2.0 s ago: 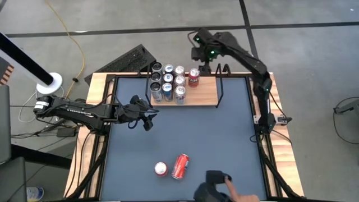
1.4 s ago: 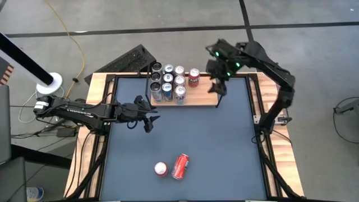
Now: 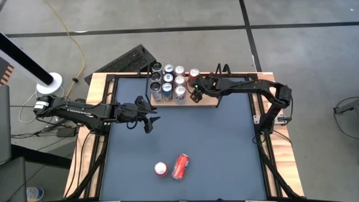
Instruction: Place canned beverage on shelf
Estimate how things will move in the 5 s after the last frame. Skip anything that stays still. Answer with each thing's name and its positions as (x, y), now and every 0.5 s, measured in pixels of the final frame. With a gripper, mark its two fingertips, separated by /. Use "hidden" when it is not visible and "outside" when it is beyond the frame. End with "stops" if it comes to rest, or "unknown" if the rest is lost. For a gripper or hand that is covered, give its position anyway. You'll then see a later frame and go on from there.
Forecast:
red soda can: (180, 166) (180, 166) (180, 166) (180, 166) (180, 166) (180, 166) (180, 166) (179, 166) (176, 165) (180, 153) (185, 138)
robot's left gripper: (158, 109)/(161, 117) (157, 108)/(160, 116) (157, 108)/(160, 116) (157, 108)/(160, 116) (159, 113)/(161, 121) (159, 132)/(157, 141) (159, 132)/(157, 141) (159, 131)/(157, 140) (159, 130)/(158, 139) stops
robot's right gripper: (195, 90)/(202, 82) (198, 88)/(205, 79) (199, 82)/(206, 73) (200, 82)/(207, 73) (199, 117)/(203, 107) (189, 157)/(183, 144) (186, 170)/(176, 160) (190, 166)/(180, 158) (188, 165)/(181, 156) (204, 142)/(197, 133) (195, 123)/(185, 122)

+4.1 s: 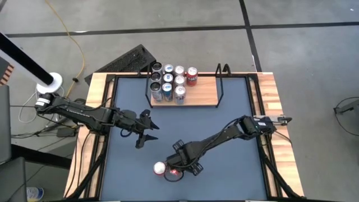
red soda can: (176, 164) (181, 150) (186, 135) (188, 125) (186, 123) (187, 125) (186, 124) (184, 124) (181, 125) (178, 126) hidden
robot's right gripper: (189, 163)/(182, 154) (202, 140)/(195, 132) (193, 120)/(183, 119) (194, 119)/(183, 119) (191, 116)/(181, 116) (191, 118)/(181, 117) (191, 118)/(180, 117) (190, 118)/(179, 116) (186, 122)/(176, 116) (184, 136)/(180, 122) (179, 130)/(172, 116)

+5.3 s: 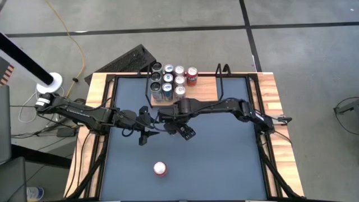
red soda can: hidden (178, 126) (178, 126) (179, 126) (179, 126) (179, 125) (179, 125) hidden (188, 107) (194, 94) (198, 92)
robot's right gripper: (182, 133)/(174, 121) (183, 128)/(175, 117) (182, 127)/(175, 116) (185, 128)/(178, 118) (185, 129)/(178, 119) (183, 128)/(178, 120) (184, 128)/(183, 119) (188, 124)/(189, 115) (193, 109)/(195, 99) (198, 97)/(200, 87) (200, 96)/(200, 87)

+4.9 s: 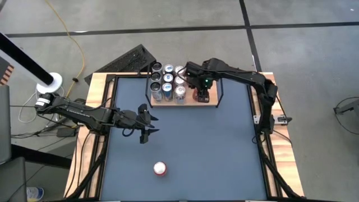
red soda can: (198, 93) (197, 91) (196, 89) (195, 88) (194, 89) (192, 89) stops
robot's right gripper: (201, 96)/(202, 87) (199, 92)/(198, 83) (197, 92)/(196, 83) (199, 91)/(197, 82) (197, 92)/(196, 83) (195, 91)/(194, 82) (195, 92)/(194, 82) (197, 93)/(195, 81) (206, 88)/(207, 77) (204, 92)/(204, 89) (197, 90)/(197, 89)

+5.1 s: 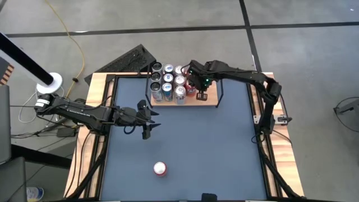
robot's right gripper: (198, 89)/(198, 89) (201, 99)/(201, 98) (189, 95)/(189, 95) (191, 89)/(191, 89) (190, 89)/(190, 88) (189, 87)/(190, 86) (188, 83)/(188, 83) (194, 77)/(194, 77) (193, 83)/(193, 83) (195, 81)/(195, 81) (195, 88)/(195, 88)

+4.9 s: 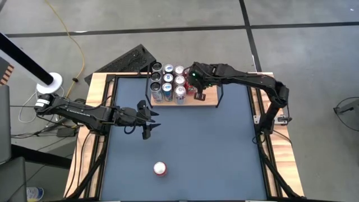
robot's left gripper: (159, 115)/(161, 124) (159, 134)/(157, 144) (149, 160)/(143, 170) (154, 181)/(146, 194) (155, 176)/(148, 189) (157, 164)/(151, 177) (149, 161)/(145, 174) (142, 156)/(138, 169) (138, 154)/(134, 167) (138, 150)/(135, 163) (139, 148)/(137, 161)
robot's right gripper: (196, 83)/(196, 83) (192, 124)/(191, 123) (191, 142)/(189, 132) (191, 150)/(189, 139) (192, 152)/(190, 140) (191, 151)/(189, 140) (172, 162)/(170, 150) (162, 169)/(158, 157) (159, 177)/(154, 164) (163, 175)/(156, 163) (163, 177)/(154, 166)

